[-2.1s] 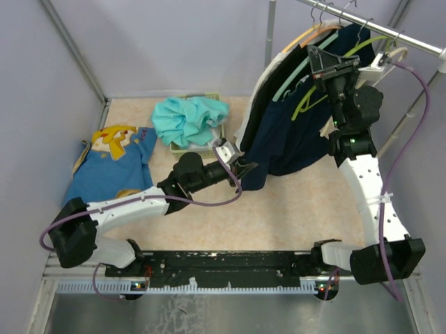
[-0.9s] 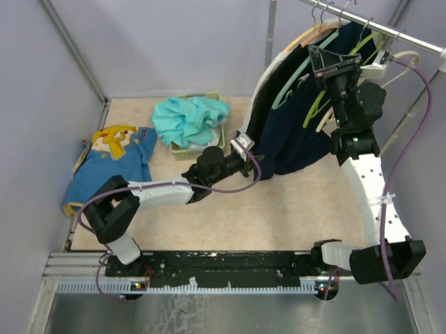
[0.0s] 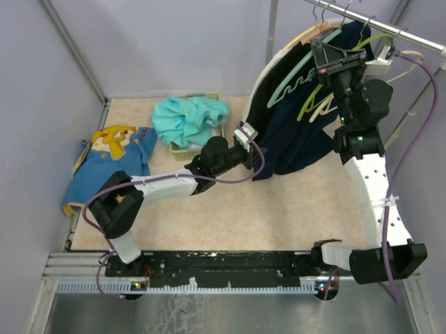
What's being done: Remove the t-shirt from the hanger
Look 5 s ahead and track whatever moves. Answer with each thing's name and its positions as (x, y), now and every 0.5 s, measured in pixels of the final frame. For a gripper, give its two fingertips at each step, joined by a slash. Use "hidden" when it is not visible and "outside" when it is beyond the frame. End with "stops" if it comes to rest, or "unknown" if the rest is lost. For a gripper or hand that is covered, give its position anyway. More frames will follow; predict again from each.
navy t-shirt: (311, 115) (305, 123) (298, 131) (290, 140) (290, 144) (289, 147) stops
teal hanger: (313, 66) (306, 98) (299, 130) (287, 153) (285, 161) (286, 166) (289, 168) (293, 169) (295, 164) (299, 165) (297, 171)
black t-shirt: (291, 90) (293, 90) (296, 90) (301, 89) (303, 89) stops
robot's left gripper: (266, 148)/(267, 149) (239, 120)/(256, 136) (243, 102)/(260, 125) (268, 103)/(281, 128) (280, 111)/(288, 134) (288, 112)/(288, 112) (291, 85)/(291, 85) (293, 95)/(293, 95) (295, 86)/(295, 86) (297, 84)/(305, 87) (296, 93)/(296, 93)
robot's right gripper: (314, 41)/(315, 42) (308, 66)/(309, 67) (296, 112)/(296, 112) (281, 138)/(281, 138) (277, 151)/(277, 150) (278, 160)/(278, 160) (281, 177)/(281, 177) (283, 184)/(284, 184) (285, 185)/(286, 185) (287, 188)/(288, 188) (289, 192)/(289, 191)

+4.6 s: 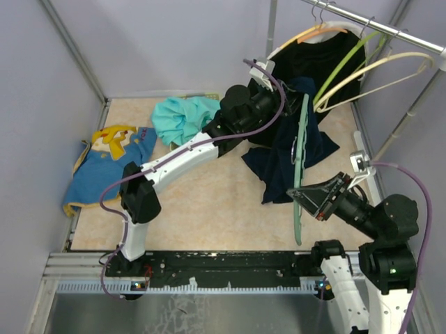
navy t-shirt: (290, 149) (288, 150) (286, 152) (284, 154) (283, 154) (283, 153) (283, 152) (283, 153) (283, 156) stops
teal hanger: (300, 168) (296, 173) (293, 178) (291, 184) (287, 182) (288, 180) (289, 179) (317, 164) (360, 141) (356, 141) (358, 124)
robot's left gripper: (295, 86)/(305, 90) (290, 93)/(293, 95) (274, 91)/(287, 100) (267, 104)/(278, 118) (270, 112)/(277, 124) (271, 110)/(271, 110) (273, 84)/(273, 84) (263, 120)/(263, 120) (261, 119)/(261, 119) (256, 119)/(256, 119) (252, 120)/(252, 120)
robot's right gripper: (288, 190)/(289, 190) (288, 194)/(289, 193) (287, 203)/(288, 203) (285, 208)/(286, 207) (283, 204)/(283, 203) (282, 202)/(282, 201) (282, 209)/(282, 208) (301, 188)/(301, 187) (333, 163)/(334, 163) (334, 150)/(335, 150) (333, 126)/(333, 126)

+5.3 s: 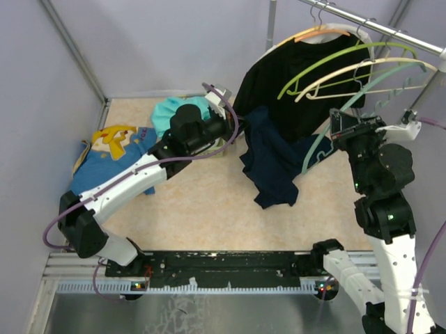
navy t-shirt: (280, 157) (280, 157) (279, 157) (278, 157) (278, 157) (265, 150) (230, 132) (195, 113) (183, 98) (183, 102) (185, 119)
teal hanger: (360, 110) (352, 100) (349, 93) (355, 90) (359, 88) (362, 84) stops
lime green hanger: (345, 69) (340, 67) (337, 71) (339, 74) (336, 72) (334, 71) (334, 72) (334, 73) (335, 74) (334, 72) (334, 69)
cream hanger: (365, 79) (362, 81) (359, 83) (357, 83) (352, 82) stops
robot's left gripper: (250, 121)/(250, 121) (248, 122)/(248, 122) (246, 122)/(246, 122) (246, 122)/(246, 122) (245, 122)/(245, 122) (245, 125)/(245, 125) (215, 101)/(215, 101) (175, 21)/(175, 21) outside outside (175, 26)/(175, 26)
robot's right gripper: (333, 109)/(334, 110) (328, 98)/(329, 98) (322, 88)/(323, 89) (332, 89)/(333, 89) (347, 80)/(347, 81) (355, 73)/(356, 73) (358, 71)/(358, 72) (355, 72)/(358, 82) (350, 77)/(355, 88) (346, 81)/(353, 90) (345, 81)/(351, 91)

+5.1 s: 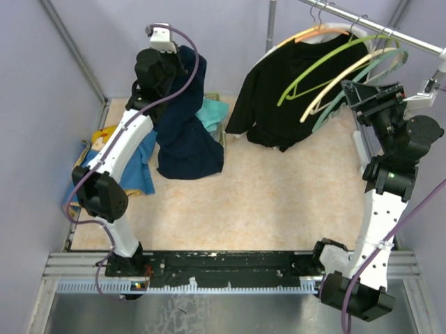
navy t-shirt: (185, 124) (189, 135) stops
robot's left gripper: (182, 50)/(182, 50) (190, 107)/(190, 107) (193, 139)/(193, 139) (190, 139)/(190, 139) (183, 131)/(194, 128) (172, 113)/(186, 109) (178, 93)/(196, 94) (186, 91)/(202, 94) stops
robot's right gripper: (345, 81)/(351, 91) (345, 82)/(351, 91) (345, 82)/(351, 91) (345, 83)/(351, 92) (344, 83)/(351, 93) (344, 84)/(351, 93) (350, 77)/(358, 84) (355, 48)/(361, 57) (328, 45)/(336, 53) (325, 52)/(335, 62) (329, 54)/(336, 63)

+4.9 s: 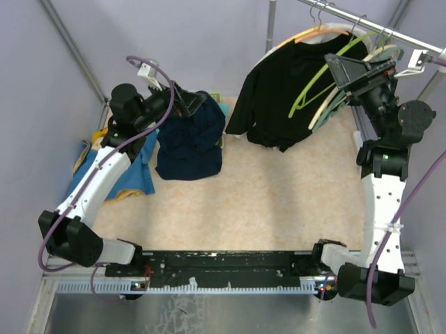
cream hanger: (352, 83) (354, 84) (355, 84) (357, 85) stops
robot's left gripper: (188, 92)/(204, 96) (189, 92)/(205, 96) (206, 70)/(218, 81) (227, 73)/(241, 84) (246, 72)/(263, 83) (255, 87)/(271, 99) (254, 92)/(269, 104) (254, 94)/(269, 106) (256, 97)/(270, 110) (256, 99)/(270, 112) (250, 92)/(266, 106)
robot's right gripper: (329, 55)/(336, 63) (332, 47)/(341, 62) (320, 41)/(328, 54) (301, 39)/(311, 50) (287, 24)/(298, 39) (288, 24)/(301, 43) (292, 28)/(303, 46) (295, 31)/(303, 45) (298, 33)/(302, 41) (299, 40)/(300, 41) (297, 40)/(297, 41)

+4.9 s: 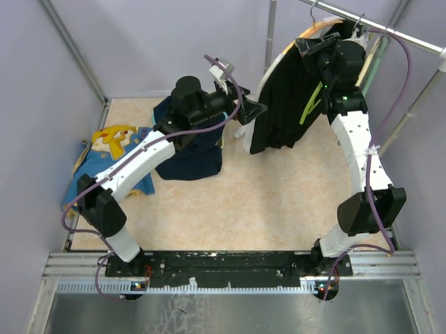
black t-shirt: (298, 91) (296, 90) (296, 92) (295, 94) (295, 96) (294, 100) (293, 102) (293, 103) (287, 108) (278, 115) (275, 115)
orange hanger: (318, 35) (314, 33) (312, 37) (311, 40) (309, 44) (307, 50) (306, 52) (308, 51) (306, 55) (296, 63) (299, 61)
robot's left gripper: (251, 93)/(267, 107) (245, 94)/(261, 109) (239, 91)/(256, 106) (238, 91)/(255, 106) (243, 89)/(259, 105) (258, 99)/(272, 116) (257, 111)/(271, 129) (258, 129)/(268, 143) (262, 137)/(262, 137) (239, 141)/(239, 141) (231, 146)/(236, 150)
robot's right gripper: (298, 40)/(298, 42) (294, 36)/(294, 37) (296, 36)/(296, 37) (294, 40)/(294, 42) (290, 53)/(290, 54) (285, 64)/(285, 65) (285, 68)/(285, 69) (287, 67)/(288, 68) (289, 66)/(290, 66) (274, 72)/(274, 72) (289, 56)/(290, 57)

